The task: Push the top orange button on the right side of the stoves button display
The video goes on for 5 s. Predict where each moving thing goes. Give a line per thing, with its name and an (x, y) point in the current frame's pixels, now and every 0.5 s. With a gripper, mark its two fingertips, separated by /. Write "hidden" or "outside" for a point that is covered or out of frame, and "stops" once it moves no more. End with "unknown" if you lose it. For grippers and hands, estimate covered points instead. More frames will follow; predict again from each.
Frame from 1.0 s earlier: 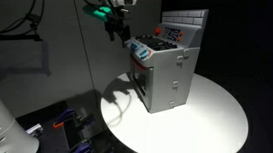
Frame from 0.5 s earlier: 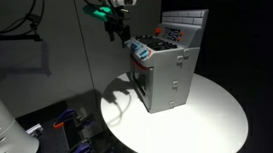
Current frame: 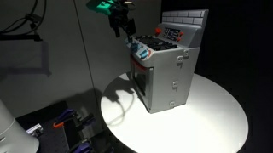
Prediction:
black robot gripper: (118, 37)/(130, 42) (133, 34)/(146, 37) (148, 31)/(161, 32) (152, 30)/(165, 30) (156, 30)/(169, 30) (163, 29)/(176, 30) (170, 30)/(183, 33) (177, 32)/(188, 35) (178, 33)/(189, 36) (179, 33)/(190, 36) (180, 34)/(191, 37)

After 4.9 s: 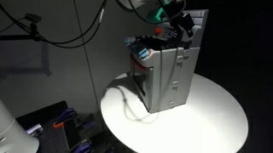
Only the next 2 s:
black robot gripper: (180, 34)/(191, 37) (180, 34)/(191, 37) (181, 34)/(192, 37) (179, 34)/(190, 37) (169, 34)/(178, 37)

